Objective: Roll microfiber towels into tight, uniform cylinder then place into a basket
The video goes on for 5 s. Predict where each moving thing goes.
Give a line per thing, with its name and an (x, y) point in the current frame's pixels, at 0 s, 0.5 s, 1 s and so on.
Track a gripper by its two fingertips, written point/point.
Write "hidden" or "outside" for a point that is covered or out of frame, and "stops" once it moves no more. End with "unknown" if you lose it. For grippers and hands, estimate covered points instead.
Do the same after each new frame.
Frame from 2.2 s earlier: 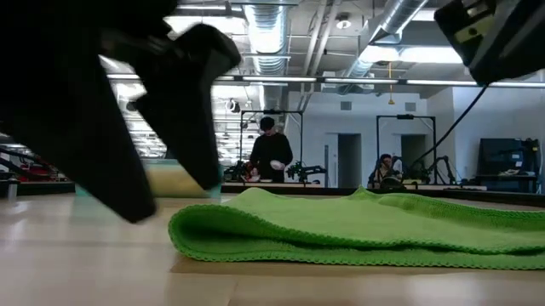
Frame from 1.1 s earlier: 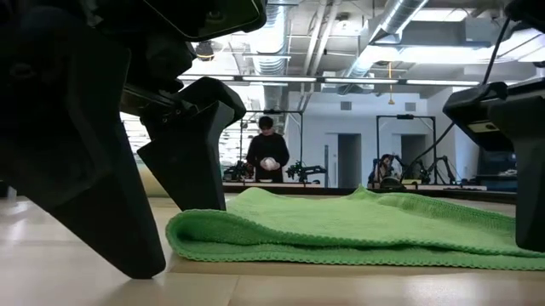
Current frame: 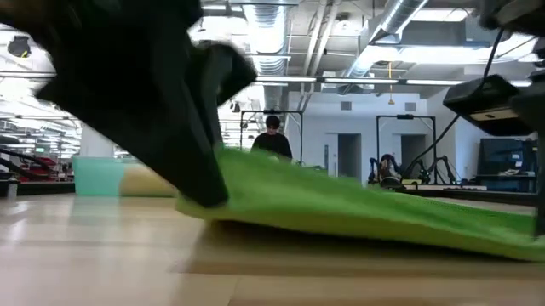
green microfiber towel: (362, 209) (346, 148) (349, 110) (337, 168) (344, 188) (346, 198) (347, 205) (347, 208) (347, 208) (333, 206) (330, 205)
robot's left gripper: (230, 197)/(228, 198) (199, 116)/(198, 116) (175, 8)/(175, 8) (234, 104)/(234, 104) (259, 143)/(259, 143) (255, 149)/(255, 152) (244, 155)/(242, 161) (280, 145)/(279, 150) (284, 180)/(283, 186) (258, 204)/(264, 208) (270, 181)/(277, 185)
robot's right gripper: outside outside outside (441, 110)/(440, 110) (432, 168)/(431, 167) (428, 173)/(428, 172) (404, 169)/(404, 169) (400, 171)/(399, 157) (407, 111)/(408, 102) (411, 129)/(411, 128) (385, 143)/(382, 148)

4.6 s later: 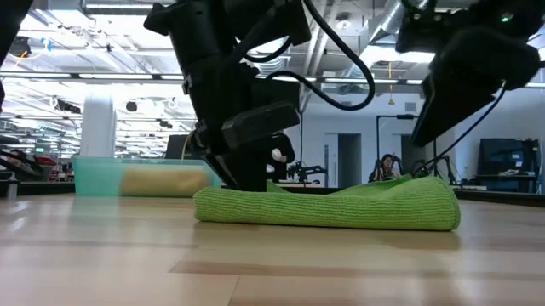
green microfiber towel: (330, 205) (330, 205) (336, 206) (342, 206) (347, 206) (347, 206) (360, 208) stops
robot's left gripper: (253, 205)/(261, 209) (274, 175)/(281, 180) (271, 181)/(277, 185) (260, 185)/(266, 190) (249, 190)/(254, 195) (248, 190)/(253, 195) (249, 190)/(253, 195) (234, 179)/(236, 185) (205, 144)/(202, 149) (240, 52)/(233, 59) (250, 179)/(239, 188)
robot's right gripper: (414, 143)/(412, 142) (389, 143)/(385, 149) (394, 134)/(388, 142) (402, 192)/(393, 196) (415, 202)/(409, 205) (432, 227)/(423, 228) (441, 202)/(429, 205) (435, 187)/(419, 191) (426, 110)/(402, 123) outside outside

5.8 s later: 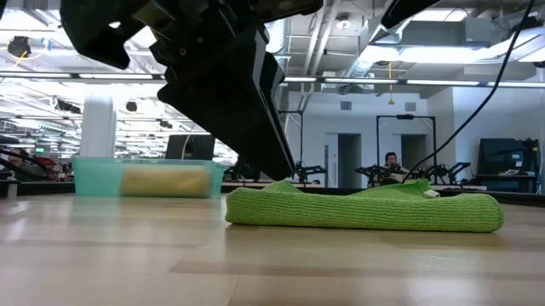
green microfiber towel: (364, 208) (364, 208) (364, 208) (364, 208) (364, 208) (364, 208) (364, 208) (364, 208) (367, 212) (382, 228) (397, 243)
robot's left gripper: (296, 165)/(292, 168) outside (243, 34)/(240, 31) (256, 43)/(254, 31) (257, 36)/(253, 17) (262, 45)/(252, 14) (311, 129)/(299, 132) (292, 178)/(284, 193) (280, 222)/(273, 238) (266, 244)/(263, 247) (225, 204)/(224, 201)
robot's right gripper: (396, 19)/(387, 26) (399, 32)/(388, 39) (404, 35)/(391, 42) (417, 25)/(402, 35) (467, 57)/(444, 63) (457, 70)/(439, 78) (497, 105)/(456, 109) (466, 228)/(437, 200) (454, 230)/(434, 209) (456, 227)/(455, 226) outside

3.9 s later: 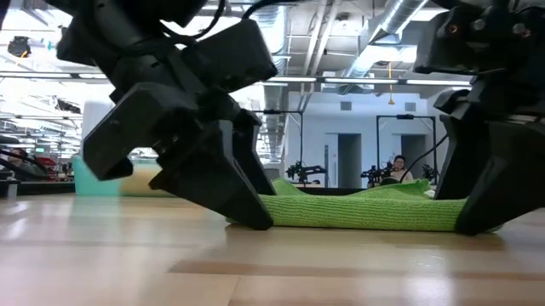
green microfiber towel: (364, 209) (379, 225) (394, 240) (380, 245) (318, 224) (279, 208) (277, 207) (277, 207) (296, 208) (315, 209) (327, 210)
robot's left gripper: (282, 209)/(274, 226) (270, 240)/(266, 246) (236, 203)/(235, 200) (144, 224)/(144, 224) (166, 153)/(166, 153) (188, 104)/(187, 104) (205, 145)/(186, 148) (188, 193)/(172, 202) (177, 206)/(173, 206) (157, 207)/(157, 206) (160, 212)/(160, 212)
robot's right gripper: (455, 230)/(433, 207) (454, 227)/(449, 222) outside outside (481, 231)/(476, 232) (384, 217)/(383, 218) (381, 217)/(380, 218) (381, 217)/(380, 218) (405, 219)/(403, 220) (496, 201)/(492, 204) (464, 204)/(463, 206)

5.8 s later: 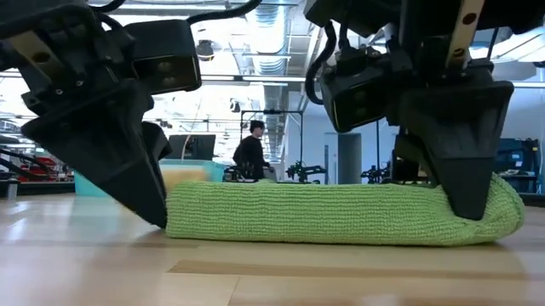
green microfiber towel: (343, 212) (336, 208) (328, 213) (327, 213) (328, 213) (333, 211) (341, 207) (339, 216) (336, 223) (335, 221) (336, 217)
robot's left gripper: (177, 215)/(171, 211) (186, 185)/(174, 178) (205, 112)/(189, 96) (237, 160)/(222, 168) (230, 183)/(215, 193) (230, 218)/(228, 218) (173, 230)/(172, 229) (156, 241)/(155, 240) (177, 241)/(175, 238) (179, 244)/(166, 229) (168, 222)/(155, 212)
robot's right gripper: (471, 213)/(470, 215) (454, 218)/(453, 220) (450, 217)/(449, 219) (449, 215)/(447, 217) (448, 215)/(447, 216) (493, 205)/(491, 208) outside (536, 233)/(532, 236) (520, 240)/(517, 242) (517, 241)/(514, 244) (514, 242)/(512, 244)

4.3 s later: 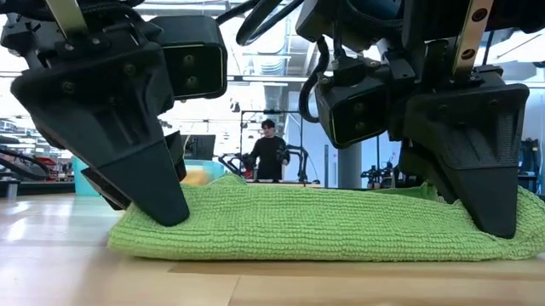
green microfiber towel: (334, 223) (336, 219) (337, 217) (337, 219) (339, 222) (347, 223) (344, 220) (346, 222) (347, 222) (344, 218) (341, 215)
robot's left gripper: (183, 243)/(177, 230) (181, 228)/(168, 214) (170, 160)/(158, 145) (197, 152)/(163, 135) (216, 216)/(192, 221) (218, 195)/(202, 196) (242, 187)/(227, 192) (231, 229)/(219, 236) (227, 231)/(217, 238) (231, 230)/(225, 234) (232, 228)/(228, 232)
robot's right gripper: (519, 241)/(516, 243) (515, 241)/(513, 244) (513, 241)/(511, 244) (510, 241)/(508, 244) (509, 241)/(507, 244) (512, 241)/(510, 243) (513, 241)/(511, 244) (521, 239)/(513, 248) outside/(521, 256) (521, 185)/(492, 198) (528, 163)/(475, 165)

